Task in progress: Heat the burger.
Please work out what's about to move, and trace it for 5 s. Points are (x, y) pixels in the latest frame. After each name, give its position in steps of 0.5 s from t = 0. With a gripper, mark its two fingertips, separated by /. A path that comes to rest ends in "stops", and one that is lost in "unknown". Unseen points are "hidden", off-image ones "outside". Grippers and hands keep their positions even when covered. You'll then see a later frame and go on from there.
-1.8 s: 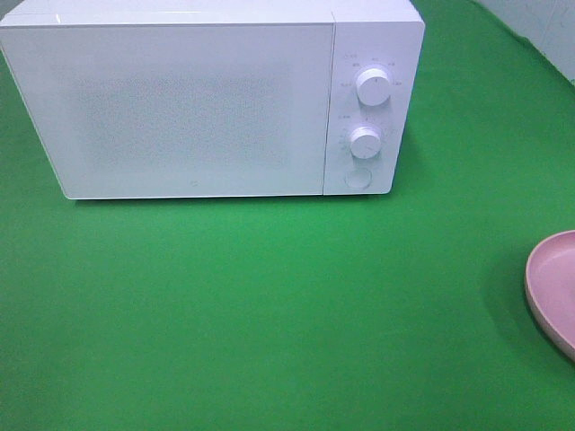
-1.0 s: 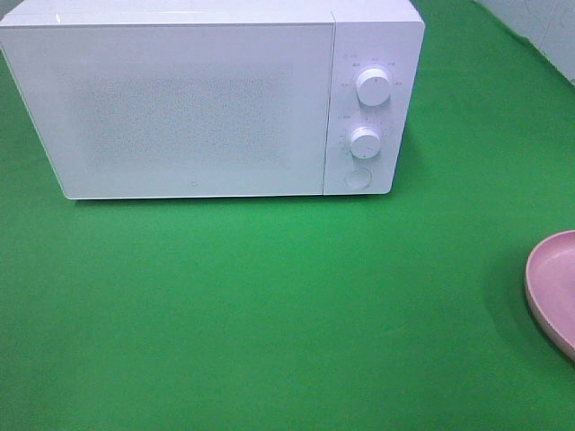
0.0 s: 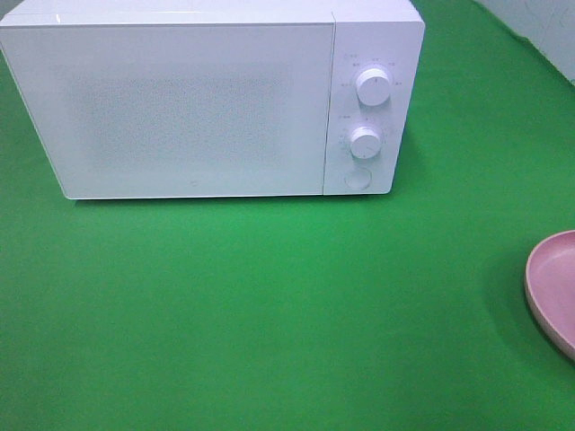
black robot gripper: outside outside outside outside (455, 138)/(462, 138) (411, 157)/(418, 157) (401, 155)/(407, 156) (396, 156)/(400, 159) (399, 177)/(401, 182) (391, 197)/(392, 203) (377, 193)/(377, 199)

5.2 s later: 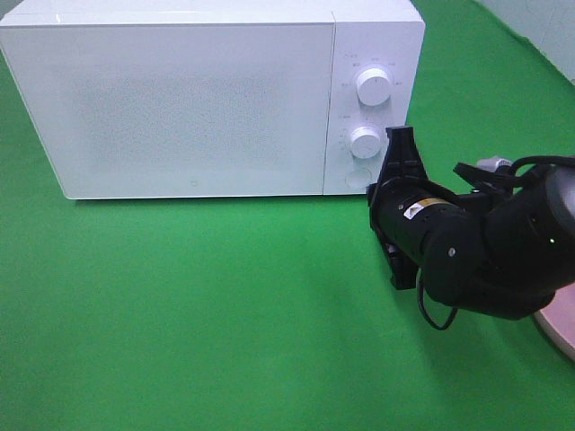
white microwave door: (180, 111) (180, 111) (180, 111) (180, 111) (177, 117) (161, 146) (118, 181) (63, 214) (52, 220) stops
black robot gripper: (369, 187)/(369, 193) (361, 173)/(361, 180) (355, 171)/(355, 177) (353, 173)/(353, 179) (351, 172)/(351, 178) (351, 173)/(351, 179) (350, 173)/(350, 180) (351, 170)/(351, 177) (355, 161)/(355, 167) (347, 174)/(349, 180) (357, 200)/(361, 205)

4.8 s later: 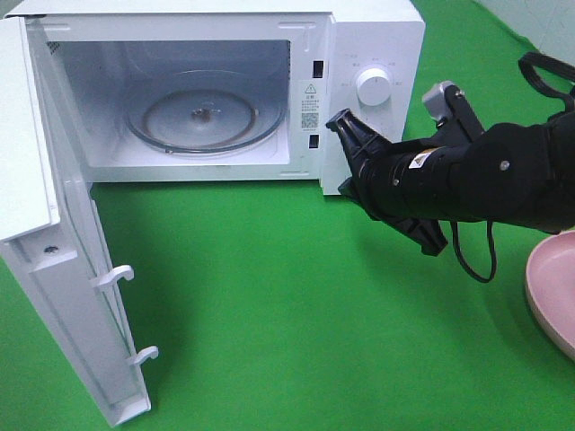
pink plate: (573, 301) (573, 301) (573, 301) (573, 301) (573, 301) (573, 301) (573, 301) (573, 301) (573, 299) (573, 292) (573, 287)
black robot gripper: (341, 186)/(344, 191) (382, 222)/(387, 225) (422, 248)/(435, 249) (461, 256)/(489, 256) (501, 264)/(543, 263) (515, 281)/(573, 277) (498, 304)/(571, 296) (495, 311)/(563, 304) (513, 310)/(553, 303) (543, 310)/(557, 304) (561, 315)/(570, 309)

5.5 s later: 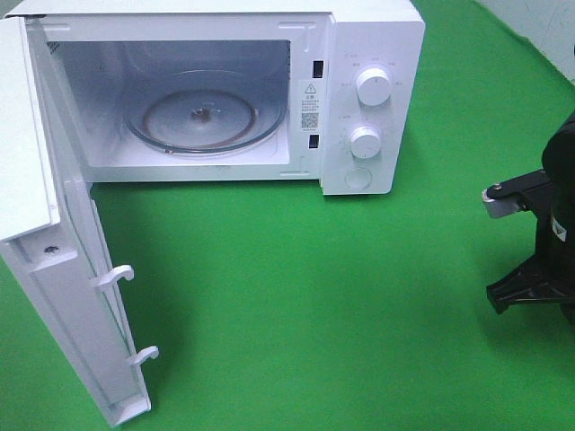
pink plate: hidden hidden hidden (573, 284) (568, 280) (545, 266) (506, 258) (462, 254) (406, 258) (364, 258) (347, 239)
burger: hidden hidden hidden hidden hidden (565, 231) (522, 221) (467, 214) (393, 214) (345, 209) (327, 190)
black robot gripper: (573, 325)/(573, 319) (573, 333)/(573, 326) (573, 339)/(573, 330) (572, 338)/(573, 328) (557, 337)/(562, 326) (537, 329)/(541, 317) (512, 324)/(514, 312) (481, 322)/(482, 310) (441, 325)/(441, 314) (414, 320)/(412, 309) (407, 292)/(405, 282)

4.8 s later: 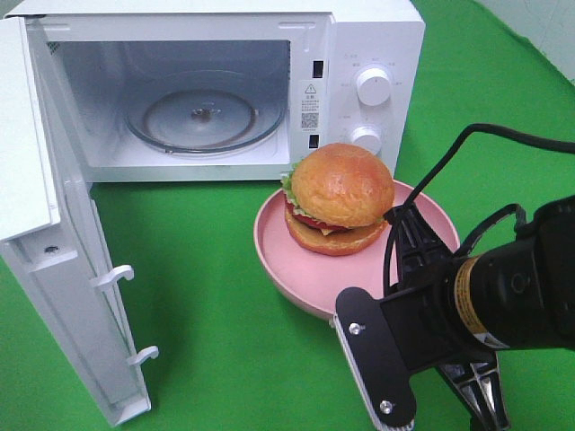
pink plate: (357, 249) (336, 231) (320, 233) (285, 203) (238, 192) (215, 182) (206, 170) (199, 158) (195, 144) (182, 126) (184, 121)
burger: (339, 198) (314, 184) (298, 187) (264, 159) (221, 150) (201, 142) (193, 132) (187, 120) (186, 109) (176, 88) (178, 84)
black robot gripper: (411, 305)/(409, 295) (402, 280)/(400, 270) (391, 274)/(390, 264) (355, 238)/(353, 228) (305, 226)/(304, 216) (272, 214)/(270, 204) (254, 199)/(252, 190) (238, 184)/(237, 175) (224, 169)/(223, 160) (208, 153)/(206, 144) (206, 149)/(205, 140)

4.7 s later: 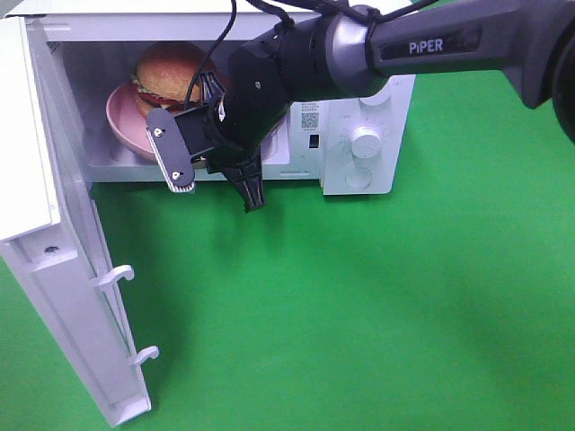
pink plate: (180, 120) (188, 121) (192, 122) stops
burger: (174, 83) (180, 85) (185, 87) stops
black robot gripper: (204, 148)/(202, 139) (208, 150)/(206, 140) (210, 155)/(208, 137) (217, 168)/(214, 129) (236, 186)/(230, 126) (254, 190)/(249, 123) (271, 204)/(276, 136) (303, 230)/(324, 183) (370, 245)/(413, 270) outside outside

